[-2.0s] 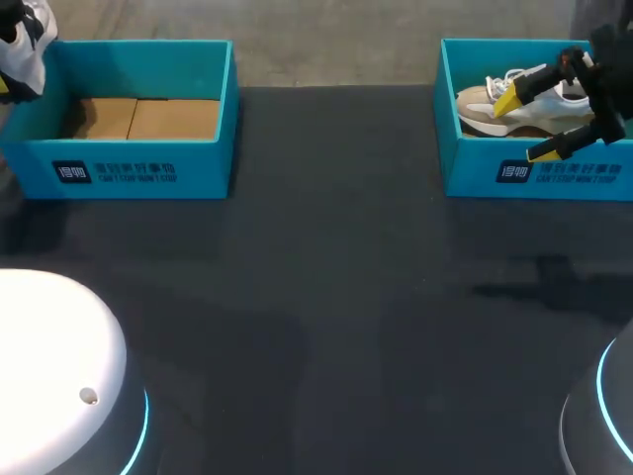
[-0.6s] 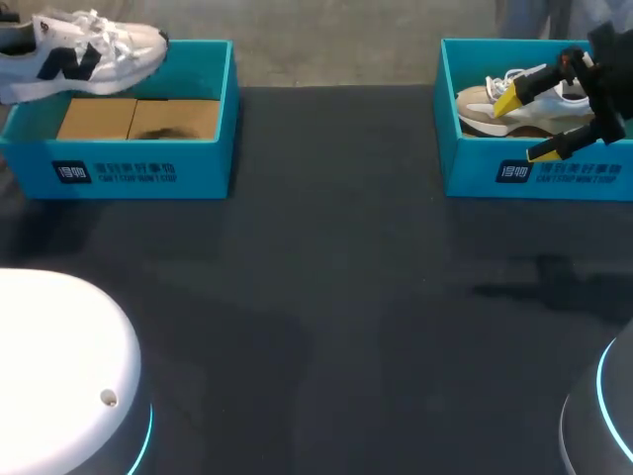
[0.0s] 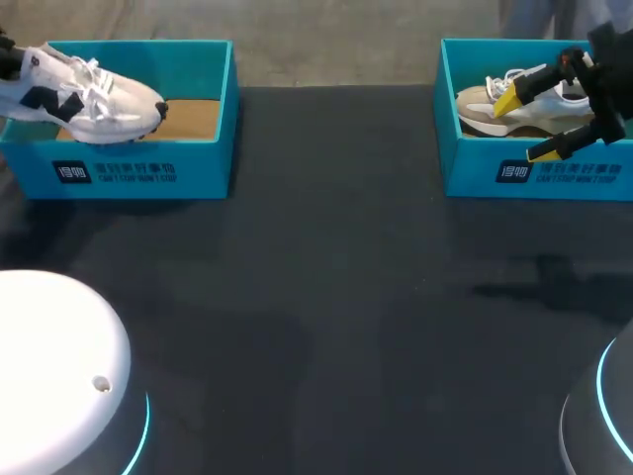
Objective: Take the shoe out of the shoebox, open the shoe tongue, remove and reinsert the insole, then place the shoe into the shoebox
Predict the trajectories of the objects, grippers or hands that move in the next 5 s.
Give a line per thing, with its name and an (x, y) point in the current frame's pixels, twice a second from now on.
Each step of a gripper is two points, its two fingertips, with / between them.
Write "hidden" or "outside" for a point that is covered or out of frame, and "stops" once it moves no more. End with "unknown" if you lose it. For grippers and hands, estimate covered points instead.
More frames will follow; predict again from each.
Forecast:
white sneaker with black logo: (75, 99) (83, 86) (90, 72) (97, 80) (108, 93) (119, 105) (124, 110) (129, 116) (133, 125) (130, 131) (131, 137)
robot's left gripper: outside outside (4, 74)/outside (18, 87)/(8, 87) (32, 92)/(22, 91) (45, 109)/(36, 109) (48, 114)/(39, 113) (54, 120)/(45, 119) (61, 133)/(52, 133) (57, 143)/(48, 142) (59, 151)/(50, 150)

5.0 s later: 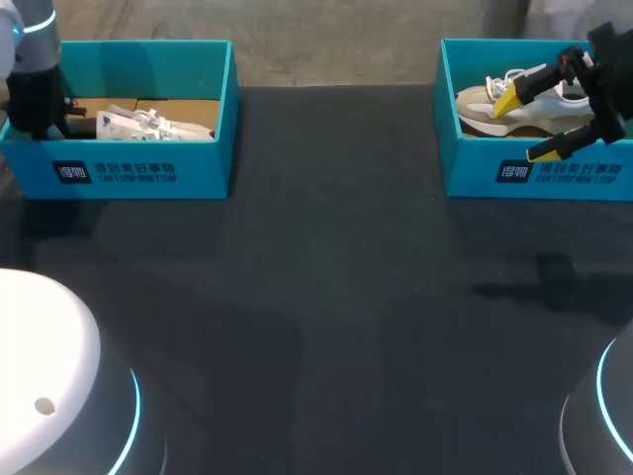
robot's left gripper: (59, 151)/(50, 150) (64, 156)/(53, 155) (83, 143)/(41, 140) (74, 110)/(28, 109) (61, 94)/(13, 95) stops
robot's right gripper: (495, 115)/(525, 154) (495, 115)/(525, 154) (495, 115)/(525, 154) (495, 115)/(525, 154) (495, 115)/(525, 154) (495, 115)/(525, 154) (534, 103)/(574, 134) (558, 57)/(610, 73) (562, 40)/(616, 48) (563, 34)/(614, 37) (570, 41)/(619, 43)

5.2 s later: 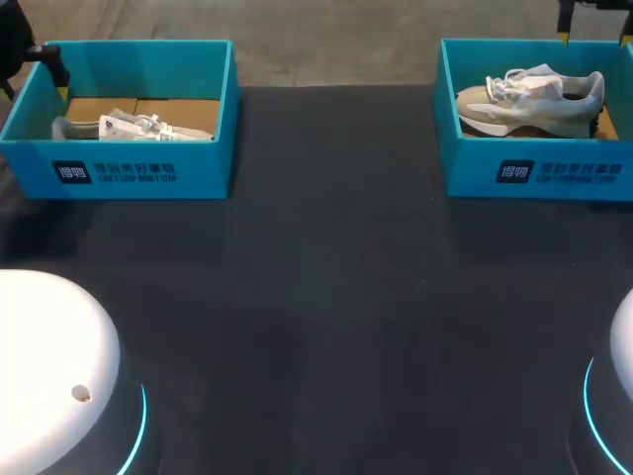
beige and white sneaker: (532, 103) (532, 103) (532, 103) (532, 103) (533, 103) (534, 102) (541, 89) (548, 57) (549, 25) (545, 14) (529, 27)
robot's right gripper: (569, 40)/(618, 42) (569, 40)/(618, 42) (575, 68)/(623, 68) (572, 87)/(617, 90) (575, 101)/(619, 103) (588, 108)/(608, 109) (603, 97)/(612, 97) (628, 59)/outside (631, 19)/outside outside (616, 19)/(626, 18)

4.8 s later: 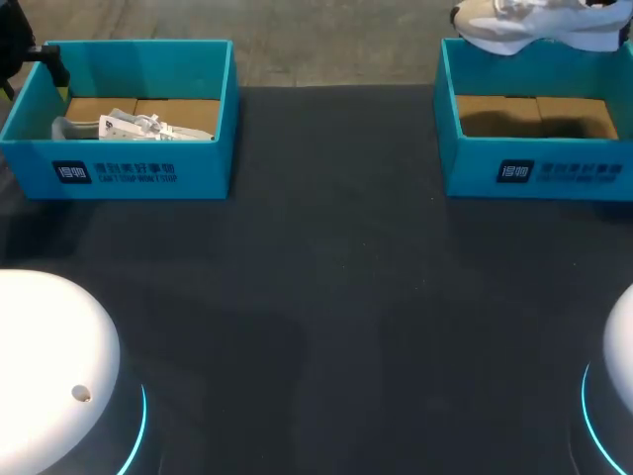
beige and white sneaker: (542, 16) (510, 45) (450, 98) (392, 155) (353, 205) (345, 208) (330, 229) (327, 258) (327, 267) stops
robot's right gripper: (627, 13)/outside (592, 45)/(602, 43) (537, 100)/(548, 99) (484, 157)/(495, 155) (452, 195)/(463, 193) (448, 193)/(459, 191) (424, 221)/(434, 220) (413, 257)/(422, 256) (404, 259)/(417, 258) (370, 240)/(420, 233) (368, 237)/(416, 218)

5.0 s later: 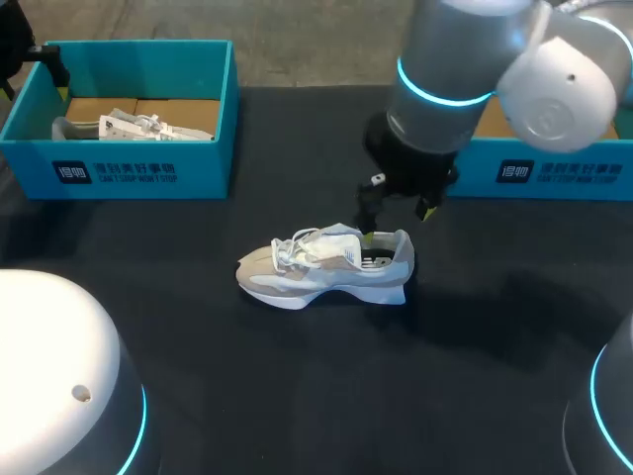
robot's right gripper: (368, 237)/(416, 218) (372, 240)/(416, 217) (370, 255)/(395, 213) (406, 253)/(404, 205) (422, 255)/(405, 206) (430, 263)/(422, 214) (462, 256)/(461, 210) (466, 279)/(460, 234) (463, 281)/(457, 236) (463, 281)/(458, 236) (457, 282)/(459, 239)

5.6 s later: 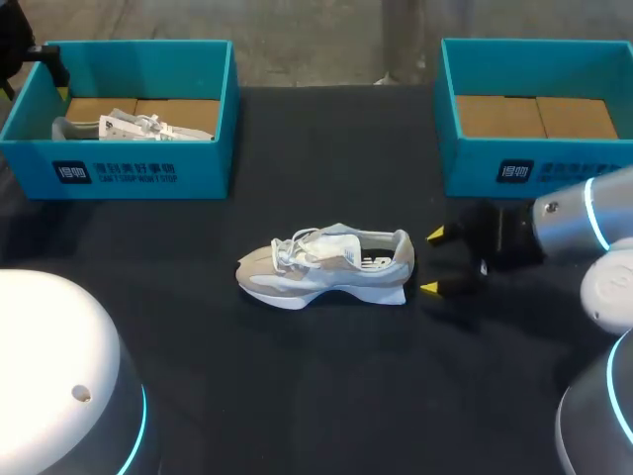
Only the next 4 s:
robot's left gripper: (61, 95)/(13, 96) (61, 95)/(13, 96) (61, 95)/(13, 96) (61, 95)/(13, 96) (61, 95)/(13, 96) (61, 95)/(13, 96) (80, 91)/(30, 104) (84, 88)/(40, 112) (105, 82)/(73, 114)
robot's right gripper: (426, 288)/(431, 245) (405, 286)/(409, 245) (390, 291)/(392, 250) (381, 294)/(383, 254) (379, 293)/(378, 258) stops

